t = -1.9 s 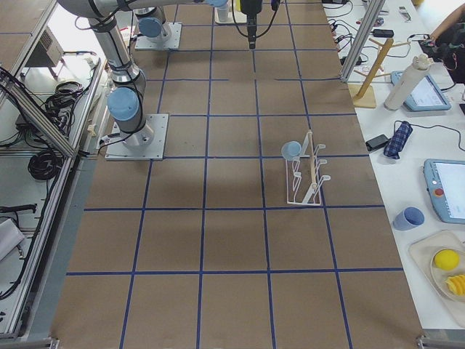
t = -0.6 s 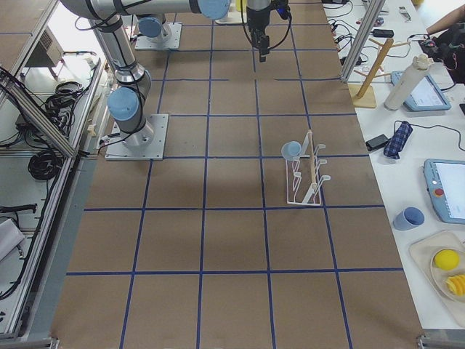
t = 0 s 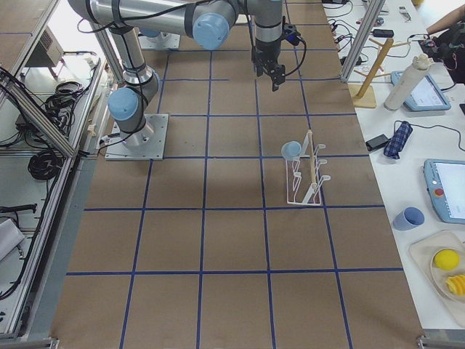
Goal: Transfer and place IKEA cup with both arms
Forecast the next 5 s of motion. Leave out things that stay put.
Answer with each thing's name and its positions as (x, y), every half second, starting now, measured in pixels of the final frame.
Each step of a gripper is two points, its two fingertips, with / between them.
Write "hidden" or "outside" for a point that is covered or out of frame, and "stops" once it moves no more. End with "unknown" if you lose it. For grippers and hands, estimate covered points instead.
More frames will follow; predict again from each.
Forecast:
robot's left gripper: outside outside outside outside outside outside outside outside outside (237, 0)/outside (236, 5)/(236, 1)
robot's right gripper: (261, 77)/(275, 90) (271, 101)/(288, 114) (279, 120)/(296, 133) (285, 131)/(302, 142) (286, 137)/(304, 149) (285, 142)/(302, 154) (285, 143)/(302, 155) (284, 144)/(301, 156) (283, 145)/(301, 155) (284, 146)/(301, 154) (284, 146)/(298, 153)

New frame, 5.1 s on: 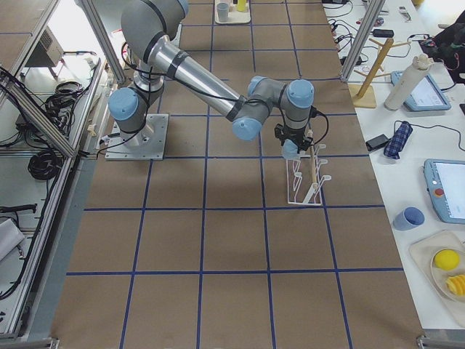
light blue cup: (290, 148) (285, 136) (279, 124) hidden hidden hidden hidden hidden hidden hidden hidden
white wire cup rack: (307, 171) (304, 168) (301, 166) stops
robot's left gripper: (236, 6)/(236, 1) (235, 8)/(236, 1) (237, 8)/outside (236, 9)/outside (238, 9)/outside (237, 10)/outside (237, 8)/outside (238, 8)/outside (235, 10)/outside (233, 9)/outside (233, 7)/outside
robot's right gripper: (284, 144)/(298, 151) (279, 134)/(294, 141) (271, 113)/(286, 121) (263, 96)/(276, 106) (255, 73)/(262, 89) (249, 48)/(250, 65) (242, 38)/(238, 54) (239, 25)/(236, 41) (237, 10)/(234, 26) (233, 3)/(230, 19) (232, 0)/(229, 16)

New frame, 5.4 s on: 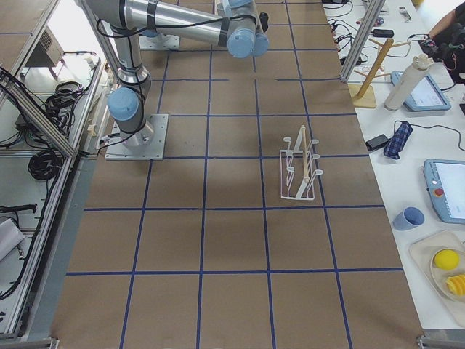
robot's left gripper: (233, 7)/outside (234, 0)/outside outside outside outside (247, 3)/(248, 2) (245, 2)/(245, 2) outside (241, 0)/(241, 1) (243, 5)/(243, 5) (241, 8)/(241, 9)
robot's right gripper: (232, 0)/(229, 16) outside/(227, 16) outside/(227, 18) (239, 0)/(233, 22) (234, 12)/(232, 35) (235, 34)/(235, 56) (241, 55)/(245, 72) (253, 54)/(254, 68) (256, 45)/(256, 59) stops

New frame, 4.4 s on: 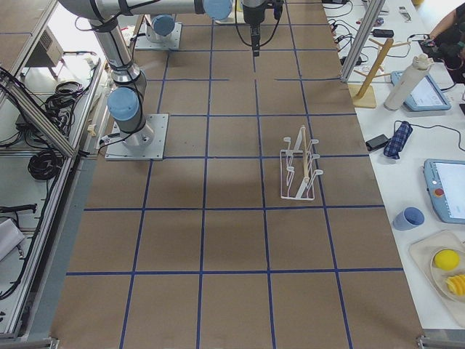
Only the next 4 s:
robot's left gripper: (244, 5)/(243, 5) (241, 8)/(241, 8) (240, 11)/(240, 11) (241, 13)/(241, 13) (241, 7)/(240, 12) outside outside outside outside

